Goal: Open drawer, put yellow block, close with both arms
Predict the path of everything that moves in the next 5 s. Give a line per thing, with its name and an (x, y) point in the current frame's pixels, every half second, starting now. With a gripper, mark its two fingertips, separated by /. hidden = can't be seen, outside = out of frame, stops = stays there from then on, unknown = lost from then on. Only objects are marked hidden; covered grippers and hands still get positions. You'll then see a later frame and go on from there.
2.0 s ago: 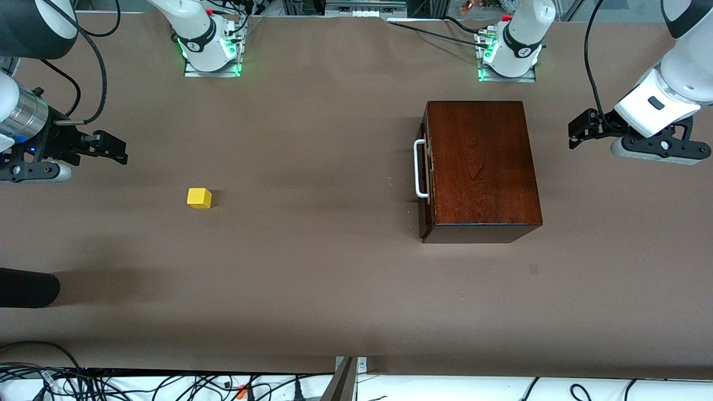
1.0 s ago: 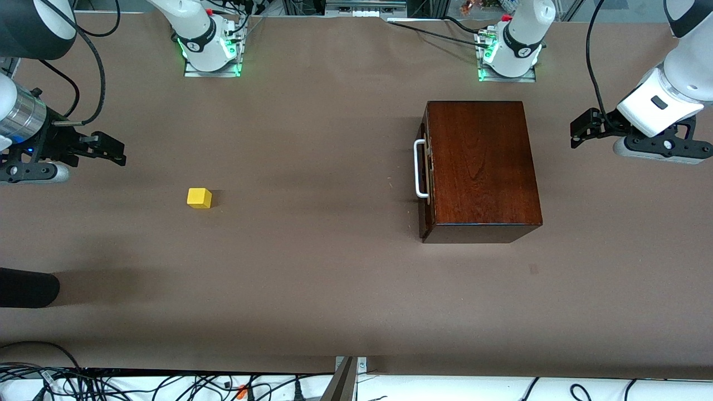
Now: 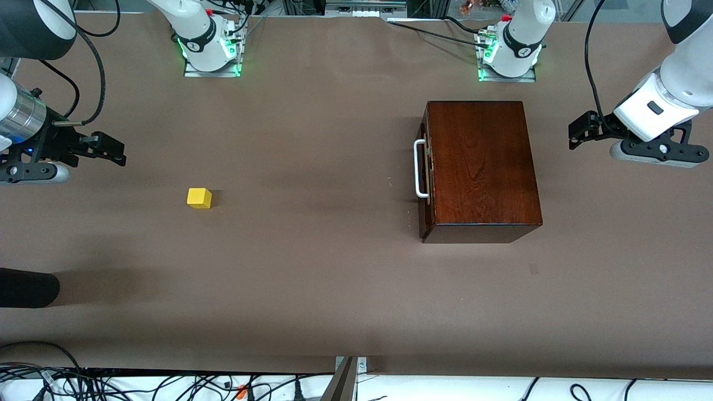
wooden drawer with white handle: (474, 169) (474, 169) (474, 169) (474, 169) (474, 169) (474, 169) (474, 169) (474, 169) (474, 169) (466, 169) (455, 169)
robot's left gripper: (572, 145)/(617, 151) (551, 138)/(592, 145) (489, 129)/(529, 139) (414, 137)/(452, 141) (386, 157)/(420, 157) (384, 167)/(416, 164) (388, 178)/(419, 174) (389, 183)/(419, 178) (383, 183)/(413, 178) (373, 183)/(404, 178) (362, 181)/(393, 177)
robot's right gripper: (79, 163)/(122, 162) (79, 163)/(122, 162) (79, 163)/(122, 162) (77, 168)/(121, 167) (80, 169)/(124, 168) (105, 184)/(145, 183) (140, 204)/(175, 201) (169, 200)/(199, 199) (181, 194)/(209, 193) (185, 194)/(209, 194) (189, 198)/(205, 198)

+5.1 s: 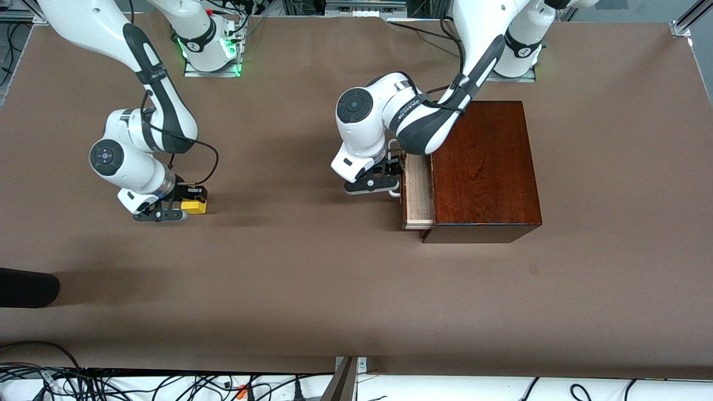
yellow block: (194, 204) (183, 205) (155, 198) (146, 195) (146, 196) (193, 184) (276, 164) (335, 153) (389, 144) (402, 148) (403, 154)
wooden drawer with white handle: (452, 169) (446, 169) (438, 169) stops
robot's left gripper: (360, 181)/(391, 177) (353, 180)/(384, 176) (346, 180)/(377, 176) (343, 176)/(374, 172) (353, 155)/(385, 155) (436, 146)/(478, 149) (527, 138)/(572, 147) (575, 138)/(621, 142) stops
robot's right gripper: (186, 200)/(202, 200) (174, 202)/(192, 202) (145, 194)/(165, 192) (133, 190)/(155, 188) (135, 191)/(157, 189) (146, 191)/(168, 187) (258, 163)/(278, 151) (359, 148)/(372, 131) (393, 149)/(399, 133) (398, 155)/(400, 140) (398, 161)/(401, 146)

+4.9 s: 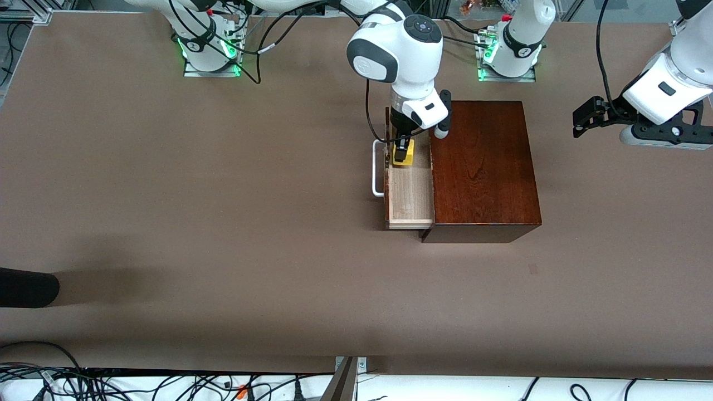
yellow block: (403, 153) (402, 157) (404, 161) (404, 162) (404, 162) (404, 162) (404, 162) (404, 162) (404, 162) (405, 163) (418, 163)
wooden drawer with white handle: (436, 169) (436, 169) (436, 169) (436, 169) (436, 169) (436, 169) (436, 169) (436, 169) (436, 169) (437, 169) (451, 169)
robot's left gripper: (576, 134)/(622, 137) (575, 134)/(621, 137) (575, 134)/(621, 137) (575, 134)/(621, 137) (549, 122)/(593, 128) (463, 110)/(499, 129) (389, 124)/(396, 136) (360, 155)/(360, 155) (358, 162)/(358, 163) (370, 168)/(370, 168) (382, 169)/(382, 169)
robot's right gripper: (399, 160)/(401, 145) (398, 164)/(400, 149) (396, 169)/(399, 144) (374, 169)/(387, 139) (239, 185)/(274, 152) (112, 190)/(156, 170) (100, 161)/(142, 153) (94, 154)/(138, 147) stops

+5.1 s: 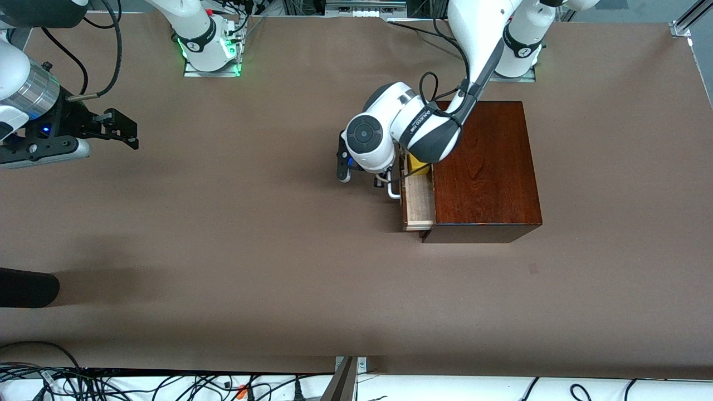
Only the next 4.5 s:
wooden drawer with white handle: (452, 169) (468, 169) stops
robot's left gripper: (385, 169)/(385, 169) (403, 174)/(403, 175) (410, 176)/(410, 176) (411, 176)/(411, 177) (405, 156)/(411, 181) (463, 134)/(490, 166) (562, 176)/(606, 195) (570, 158)/(615, 167) (575, 149)/(619, 155) (575, 147)/(619, 153)

